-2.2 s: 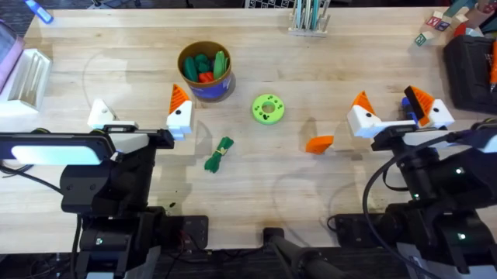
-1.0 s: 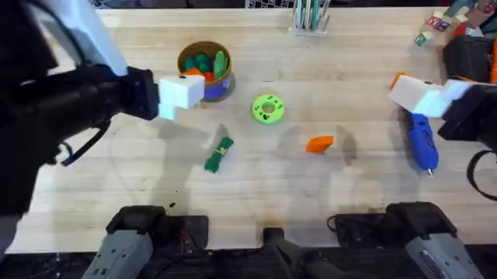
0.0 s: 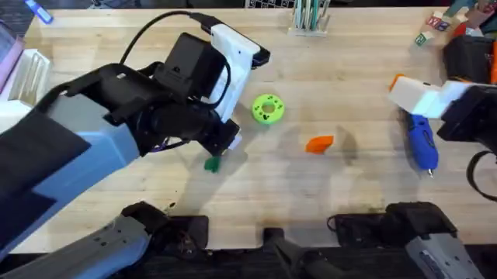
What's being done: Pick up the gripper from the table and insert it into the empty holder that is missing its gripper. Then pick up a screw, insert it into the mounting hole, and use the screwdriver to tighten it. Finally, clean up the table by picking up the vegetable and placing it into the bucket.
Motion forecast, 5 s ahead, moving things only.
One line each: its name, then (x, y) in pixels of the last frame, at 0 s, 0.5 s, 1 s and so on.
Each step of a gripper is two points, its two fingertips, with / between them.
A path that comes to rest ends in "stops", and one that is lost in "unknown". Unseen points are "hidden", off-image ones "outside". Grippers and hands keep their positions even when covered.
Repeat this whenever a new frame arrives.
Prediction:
left gripper: (207, 129)/(231, 146) (247, 98)/(283, 93) (263, 79)/(305, 64) (214, 73)/(276, 72) (150, 70)/(236, 88) (158, 84)/(236, 110) (180, 95)/(245, 126) (182, 95)/(247, 127) (191, 100)/(253, 136) (198, 104)/(257, 144) (204, 108)/(259, 150)
right gripper: (395, 77)/(390, 91) (395, 77)/(390, 91) (395, 77)/(390, 91) (395, 77)/(390, 91) (395, 77)/(390, 91) (395, 77)/(390, 91) (395, 77)/(390, 91) (395, 77)/(390, 91) (395, 77)/(390, 91) (356, 113)/(359, 109) (316, 152)/(326, 127)

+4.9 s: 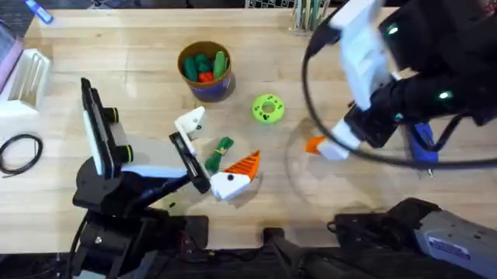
orange gripper finger: (319, 144) (319, 144) (318, 145) (309, 121) (300, 98) (256, 116) (234, 122) (224, 119) (214, 121) (212, 115) (206, 113)
left gripper: (204, 108)/(259, 150) (204, 108)/(259, 150) (204, 108)/(259, 150) (204, 108)/(259, 150) (204, 108)/(259, 150) (204, 108)/(259, 150) (204, 108)/(259, 150) (204, 108)/(259, 150) (202, 106)/(258, 147) (200, 105)/(256, 144) (201, 103)/(252, 136)
right gripper: (317, 150)/(328, 126) (314, 162)/(320, 133) (318, 150)/(319, 142) (307, 126)/(308, 123) (296, 101)/(297, 104) (250, 121)/(251, 126) (231, 126)/(232, 130) (224, 121)/(226, 126) (214, 122)/(217, 126) (210, 117)/(212, 122) (202, 114)/(204, 119)

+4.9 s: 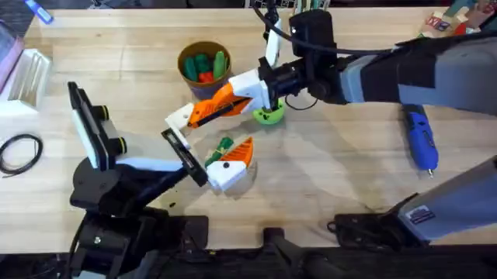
orange gripper finger: (207, 112) (203, 116) (203, 116) (203, 117) (206, 119) (212, 122) stops
left gripper: (196, 103)/(252, 136) (221, 105)/(252, 136) (224, 105)/(252, 136) (224, 105)/(253, 137) (227, 109)/(255, 142) (233, 116)/(260, 152) stops
right gripper: (203, 113)/(206, 118) (194, 119)/(197, 124) (194, 119)/(197, 124) (194, 119)/(198, 124) (194, 116)/(203, 122) (200, 102)/(215, 109) (212, 80)/(229, 94) (245, 86)/(259, 93) (254, 113)/(267, 107) (259, 119)/(268, 114) (262, 119)/(266, 115)

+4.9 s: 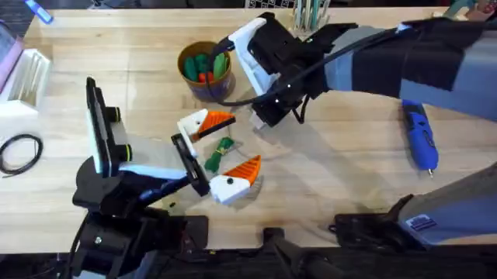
right gripper: (262, 119)/(266, 115) (262, 119)/(266, 115) (234, 113)/(238, 111) (206, 108)/(210, 106) (192, 121)/(197, 119) (194, 122)/(199, 120) (196, 124)/(201, 121) (196, 124)/(201, 122) (196, 124)/(201, 122) (195, 125)/(202, 121) (206, 116)/(218, 108)

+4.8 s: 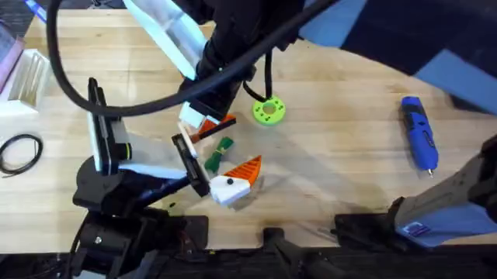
orange gripper finger: (214, 124) (214, 124) (214, 123) (215, 124) (218, 128) (227, 139) stops
small black screw: hidden hidden (198, 122) (198, 123) (201, 128) (208, 141) stops
blue electric screwdriver: (419, 135) (419, 135) (419, 135) (419, 135) (419, 135) (419, 135) (419, 135) (419, 135) (419, 135) (403, 102) (383, 61)
left gripper: (236, 119)/(261, 155) (236, 119)/(261, 155) (236, 119)/(260, 155) (237, 119)/(260, 154) (240, 124)/(256, 149) (247, 134)/(248, 136) stops
right gripper: (193, 125)/(203, 118) (227, 103)/(239, 94) (262, 80)/(275, 71) (294, 133)/(308, 102) (311, 162)/(328, 122) (304, 128)/(331, 105) (393, 104)/(416, 101) (394, 111)/(417, 107) (395, 117)/(418, 113) (384, 85)/(406, 82) (371, 44)/(391, 42)

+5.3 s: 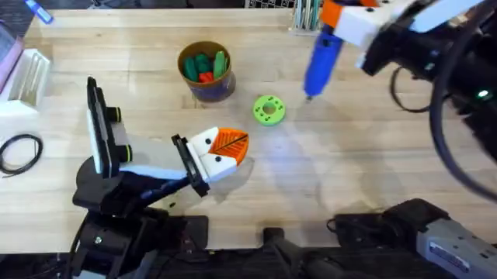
blue electric screwdriver: (328, 43) (242, 46) (206, 57) (202, 60) (199, 64) (198, 64) (195, 62) stops
right gripper: (323, 13)/(342, 17) (225, 17)/(248, 6) (181, 35)/(206, 12) (178, 43)/(200, 19) (174, 50)/(194, 26) (173, 50)/(193, 27) (171, 48)/(191, 24) (168, 44)/(188, 21) (168, 47)/(188, 22) (168, 51)/(187, 25) (169, 53)/(187, 26)

